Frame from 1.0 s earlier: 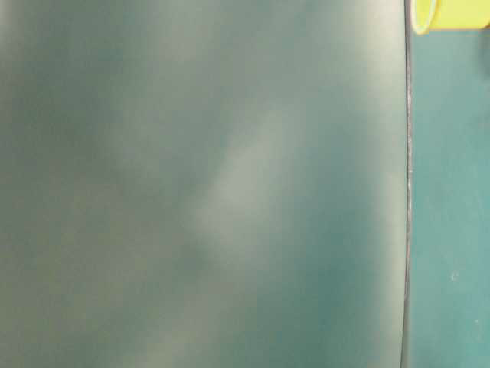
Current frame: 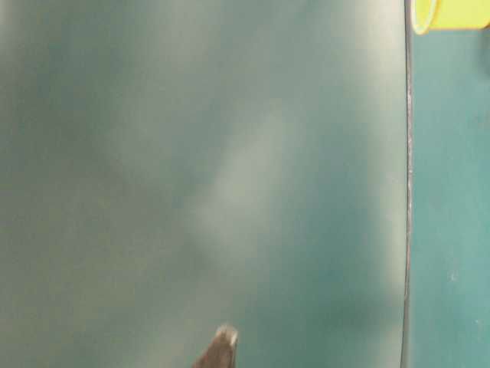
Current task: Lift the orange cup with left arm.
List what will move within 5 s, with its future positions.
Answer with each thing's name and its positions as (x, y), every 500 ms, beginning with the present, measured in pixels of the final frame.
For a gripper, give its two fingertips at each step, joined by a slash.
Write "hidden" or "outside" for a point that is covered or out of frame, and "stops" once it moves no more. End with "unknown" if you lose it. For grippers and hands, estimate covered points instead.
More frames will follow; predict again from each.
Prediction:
robot's left gripper: (208, 336)/(204, 344) (253, 188)/(255, 174) (308, 131)/(321, 104) (365, 89)/(383, 50) (432, 72)/(459, 28) (444, 33)/outside (444, 11)/outside (453, 2)/outside outside outside outside

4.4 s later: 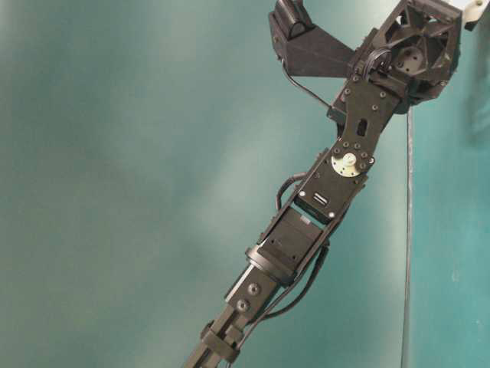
orange cup: hidden hidden hidden (358, 0) (323, 0) (309, 0) stops

